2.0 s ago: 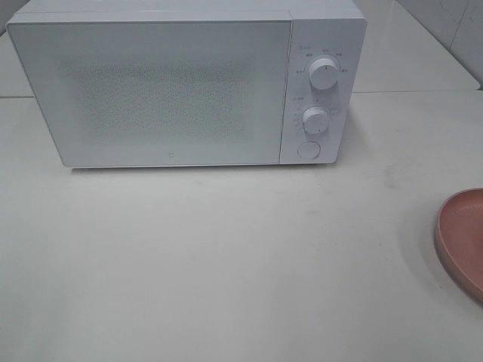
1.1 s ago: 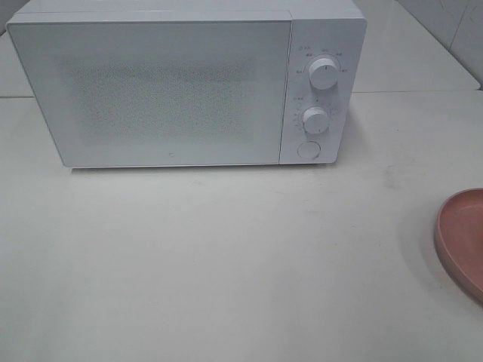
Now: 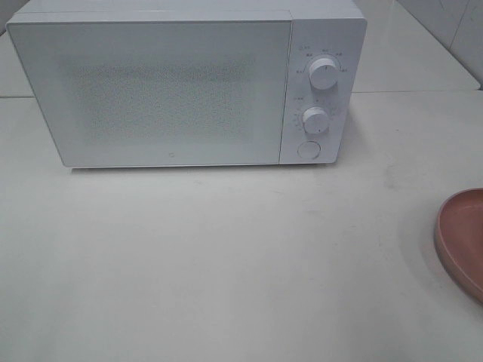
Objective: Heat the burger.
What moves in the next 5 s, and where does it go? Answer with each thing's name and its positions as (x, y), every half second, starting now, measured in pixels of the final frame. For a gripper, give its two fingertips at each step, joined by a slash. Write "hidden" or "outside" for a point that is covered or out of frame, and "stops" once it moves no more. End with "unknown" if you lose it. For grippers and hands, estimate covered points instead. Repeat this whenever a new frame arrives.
black robot gripper: outside (452, 119)/(455, 110) (420, 127)/(424, 118) (388, 136)/(392, 127) (358, 147)/(362, 139) (328, 159)/(333, 153) (322, 152)/(328, 147) (345, 149)/(348, 155) (341, 157)/(344, 165) (331, 167)/(333, 175) (321, 161)/(323, 168)

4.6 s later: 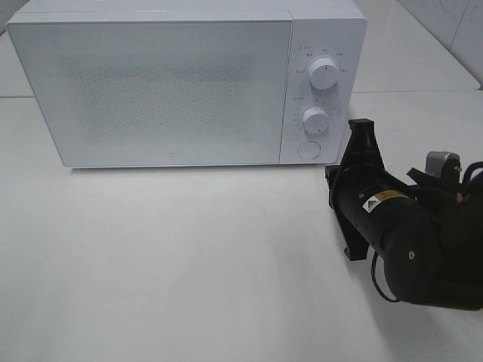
white microwave door: (158, 92) (158, 92) (158, 92) (158, 92) (158, 92) (158, 92) (130, 130) (106, 160) (102, 161) stops
black robot gripper: (329, 169)/(331, 177) (319, 159)/(321, 166) (309, 149)/(311, 155) (308, 149)/(309, 155) (307, 147)/(309, 153) (306, 147)/(307, 153) (306, 147)/(308, 153) (307, 147)/(308, 153) (308, 147)/(309, 154) (317, 161)/(320, 166) (348, 213)/(354, 215)

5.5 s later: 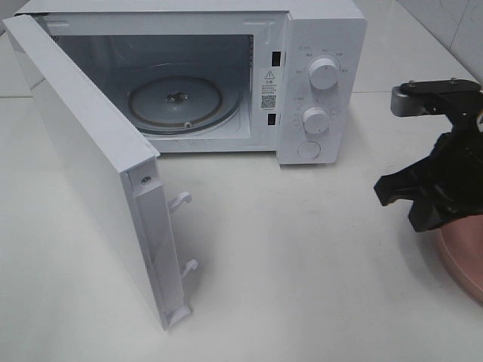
pink plate: (469, 241) (469, 241) (469, 241) (469, 241) (470, 242) (471, 243) (474, 243) hidden hidden hidden (456, 209)
black robot gripper: (414, 227)/(420, 228) (432, 245)/(454, 232) (426, 257)/(457, 237) (419, 269)/(460, 242) (423, 276)/(460, 250) (442, 274)/(457, 262) (451, 273)/(459, 264) (465, 263)/(473, 255) (473, 261)/(480, 251) (477, 263)/(481, 252) (474, 264)/(475, 252)

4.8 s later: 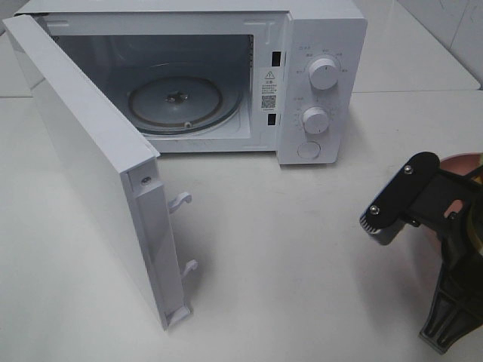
pink plate: (466, 207) (441, 213) (398, 212) (355, 207) (328, 199) (318, 202) (318, 204) (312, 193) (286, 174) (254, 155) (222, 144)
burger: (481, 167) (446, 176) (389, 175) (335, 168) (305, 162) (292, 165) (291, 169) (286, 159) (263, 141) (235, 123) (207, 114)
black robot gripper: (479, 264)/(481, 252) (466, 265)/(466, 253) (431, 262)/(431, 250) (396, 254)/(396, 242) (377, 242)/(377, 230) (375, 240)/(375, 228) (384, 235)/(384, 224) (382, 222)/(382, 210) (352, 200)/(352, 189) (314, 178)/(314, 167) (274, 162)/(274, 152)

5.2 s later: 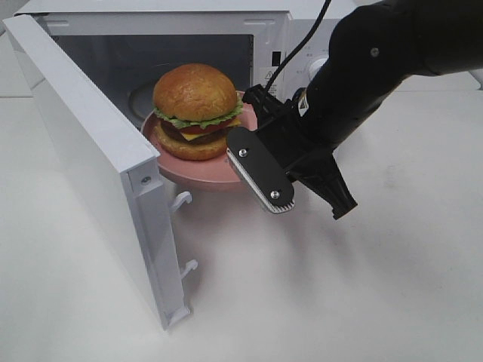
pink plate: (211, 140) (188, 130) (185, 120) (183, 109) (180, 102) (177, 100) (175, 98) stops
burger: (196, 112) (174, 107) (171, 95) (168, 83) (165, 75) (162, 74) stops
black robot gripper: (260, 157)/(260, 147) (230, 146)/(230, 137) (220, 138)/(220, 129) (210, 130)/(210, 121) (204, 123)/(204, 115) (203, 121)/(203, 112) (201, 118)/(201, 110) (213, 126)/(213, 112) (233, 142)/(234, 117) (252, 157)/(255, 122) (293, 183)/(304, 145)

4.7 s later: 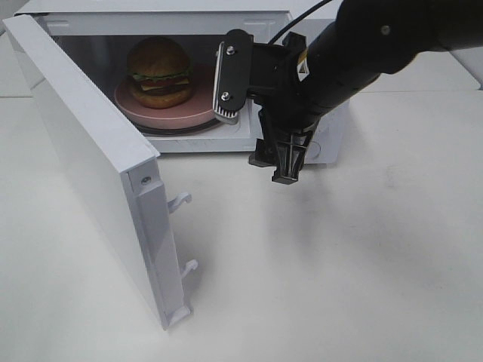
black robot gripper: (258, 161)/(263, 124) (317, 197)/(331, 160) (376, 232)/(400, 195) outside outside outside outside outside outside outside outside

